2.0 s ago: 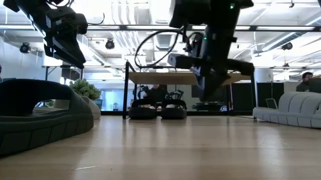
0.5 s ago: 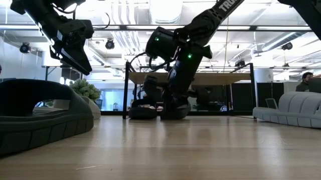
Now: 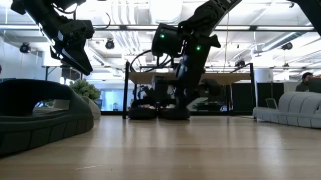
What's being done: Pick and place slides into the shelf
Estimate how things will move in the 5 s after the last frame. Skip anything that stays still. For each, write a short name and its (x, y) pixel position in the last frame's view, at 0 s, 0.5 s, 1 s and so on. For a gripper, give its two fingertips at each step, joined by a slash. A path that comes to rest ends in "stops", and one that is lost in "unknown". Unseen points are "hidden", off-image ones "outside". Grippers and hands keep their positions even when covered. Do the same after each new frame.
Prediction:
robot's left gripper: (90, 72)/(92, 69) (90, 72)/(92, 69) (91, 71)/(93, 68) (92, 70)/(94, 67) (92, 71)/(94, 68) (92, 71)/(94, 68) (92, 71)/(94, 68) (91, 71)/(93, 67) (101, 62)/(103, 57) (53, 68)/(49, 60) outside
robot's right gripper: (179, 109)/(179, 109) (170, 101)/(170, 101) (204, 104)/(204, 104) (209, 119)/(209, 119) (195, 113)/(195, 113) (187, 110)/(187, 110) (183, 108)/(183, 108) (186, 81)/(186, 81) (233, 54)/(239, 57) (164, 34)/(173, 49) (157, 48)/(165, 63)

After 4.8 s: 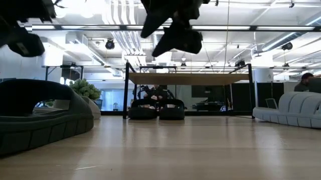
dark teal slide sandal: hidden hidden hidden hidden hidden (5, 87) (19, 24) (165, 62) (213, 108) (216, 114) (216, 114)
robot's left gripper: outside outside outside outside outside outside outside (143, 14)/(143, 14) (187, 98)/(187, 97) (169, 67)/(167, 53) (74, 48)/(67, 34)
robot's right gripper: (145, 37)/(154, 54) (172, 49)/(179, 64) (195, 49)/(201, 65) (206, 51)/(211, 67) (210, 58)/(215, 72) (211, 54)/(214, 69) (229, 36)/(232, 50) (264, 41)/(267, 53) (270, 44)/(273, 55) (270, 42)/(271, 53) (270, 42)/(270, 53)

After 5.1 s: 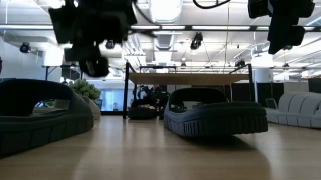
dark teal slide sandal: (38, 116) (37, 116) (36, 116) (34, 113) (32, 108) (107, 94) (202, 78) (279, 74) (281, 113) stops
robot's left gripper: (70, 58)/(64, 46) (68, 93)/(62, 84) (64, 101)/(53, 84) (66, 98)/(54, 80) (48, 81)/(47, 81) (95, 2)/(95, 2) outside (228, 59)/(228, 59) (227, 61)/(230, 51) (158, 40)/(157, 33) (154, 83)/(154, 83)
robot's right gripper: (270, 42)/(270, 53) (269, 42)/(270, 53) (265, 43)/(267, 54) (263, 44)/(265, 54) (258, 43)/(261, 53) (257, 40)/(260, 51) (240, 3)/(244, 16) (245, 7)/(248, 19) (248, 11)/(251, 23) (255, 20)/(258, 30) (255, 21)/(258, 31)

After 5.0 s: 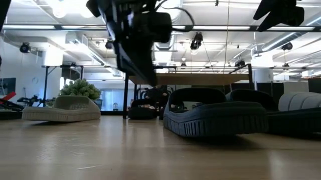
dark teal slide sandal: (216, 114) (242, 114) (243, 113) (243, 113) (243, 113) (243, 113) (243, 113) (242, 113) (241, 113) (241, 113) (245, 113)
dark teal slide sandal: (281, 113) (288, 113) (293, 113) (293, 113) (293, 113) (284, 113) (267, 111) (250, 110) (238, 109) stops
robot's left gripper: (154, 83)/(154, 83) (179, 121)/(179, 121) (166, 102)/(166, 102) (162, 77)/(162, 77) (137, 69)/(137, 69) (110, 32)/(110, 32) (102, 41)/(102, 41) (103, 47)/(103, 47) (105, 44)/(105, 44) (106, 51)/(106, 51) (157, 93)/(157, 93)
robot's right gripper: (255, 21)/(258, 31) (259, 19)/(262, 31) outside outside outside outside (296, 134)/(296, 134) (258, 129)/(258, 129) (245, 122)/(245, 122) (262, 95)/(262, 95) (296, 78)/(296, 78)

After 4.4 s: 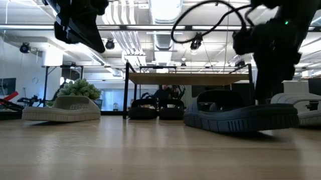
dark teal slide sandal: (240, 113) (244, 113) (248, 112) (251, 112) (244, 112) (226, 112) (213, 111) (208, 110) (203, 110) stops
robot's left gripper: (103, 48)/(103, 48) (144, 85)/(144, 85) (196, 108)/(196, 108) (182, 92)/(182, 92) (131, 36)/(131, 36) (117, 28)/(117, 28) (119, 34)/(119, 34) stops
robot's right gripper: (255, 102)/(255, 102) (284, 79)/(284, 79) outside outside (302, 116)/(302, 116) (242, 122)/(242, 122) (239, 116)/(239, 116) (221, 114)/(221, 114) (210, 111)/(210, 111) (216, 102)/(219, 103) (261, 66)/(263, 68)

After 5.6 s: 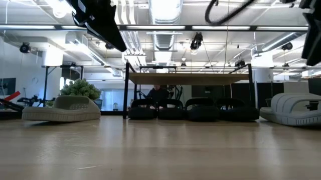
light grey slide sandal: (300, 110) (300, 110) (299, 110) (296, 110) (296, 110) (296, 110) (296, 110) (296, 110) (297, 110) (299, 107) (304, 103)
robot's left gripper: (124, 48)/(124, 48) (124, 53)/(124, 53) (124, 53)/(124, 53) (124, 53)/(124, 53) (124, 53)/(124, 53) (125, 53)/(125, 53) (117, 66)/(117, 66) (121, 69)/(121, 69) (123, 69)/(123, 69) (126, 67)/(126, 67) (127, 68)/(127, 68)
robot's right gripper: (307, 65)/(303, 59) outside/(320, 70) outside/(318, 86) (315, 100)/(313, 94) (312, 89)/(312, 89) outside outside/(318, 83) (319, 107)/(310, 95) (310, 108)/(304, 97) (304, 104)/(302, 101) outside

